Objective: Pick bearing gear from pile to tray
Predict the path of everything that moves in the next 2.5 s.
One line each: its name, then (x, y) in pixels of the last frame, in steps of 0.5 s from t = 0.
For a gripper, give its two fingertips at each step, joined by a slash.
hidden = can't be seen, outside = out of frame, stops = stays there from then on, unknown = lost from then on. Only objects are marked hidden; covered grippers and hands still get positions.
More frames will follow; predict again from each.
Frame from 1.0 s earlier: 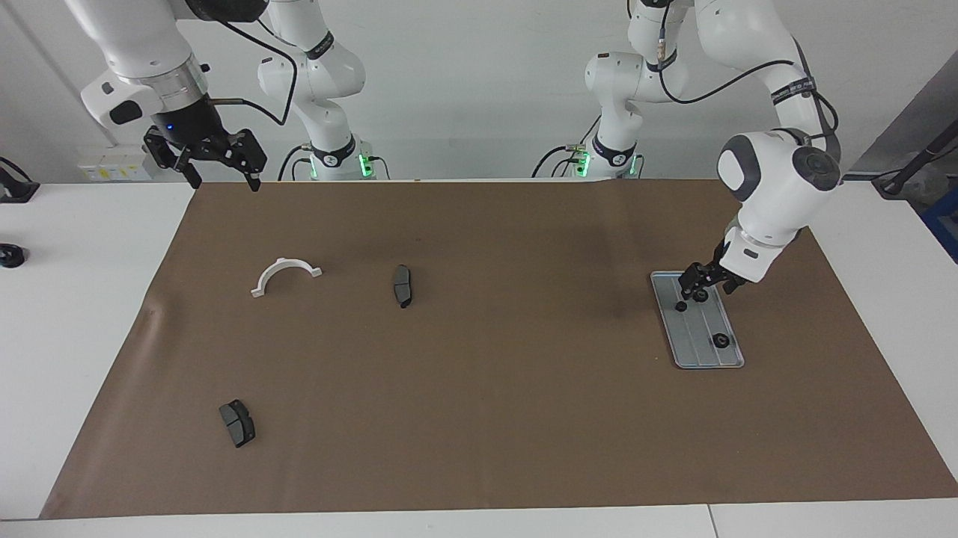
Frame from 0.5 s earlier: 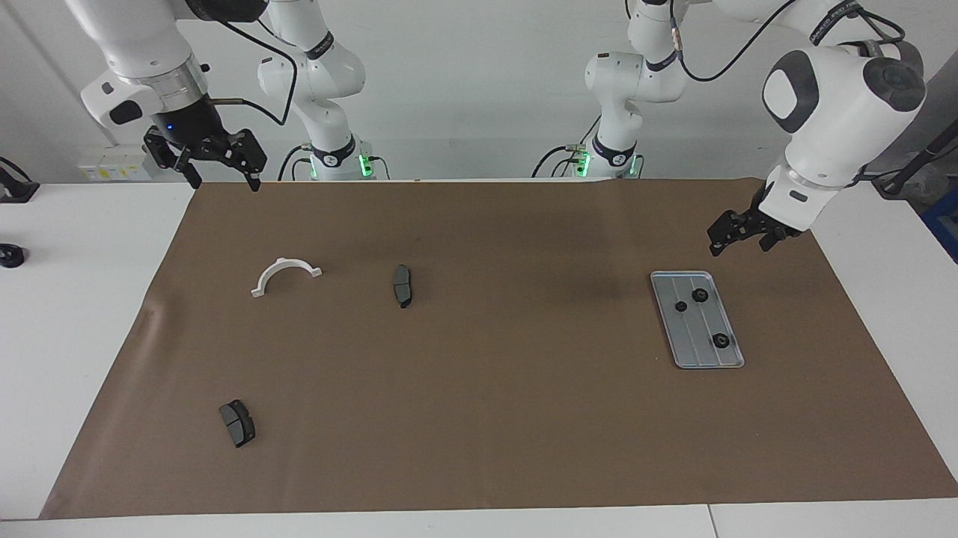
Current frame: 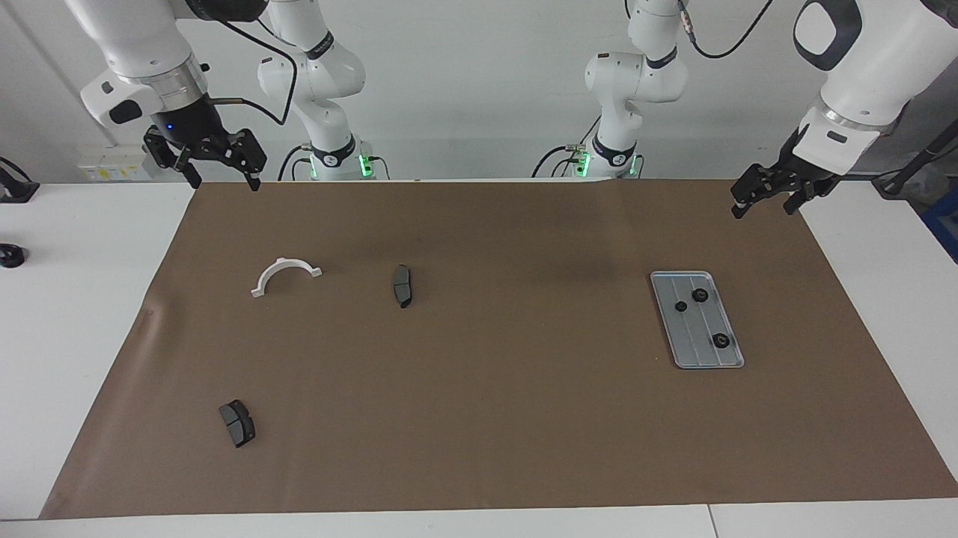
robot's left gripper: (740, 213)/(788, 208) (743, 205)/(792, 203) (740, 187)/(790, 186) (737, 182)/(786, 180) (740, 181)/(791, 178) (746, 190)/(797, 187)

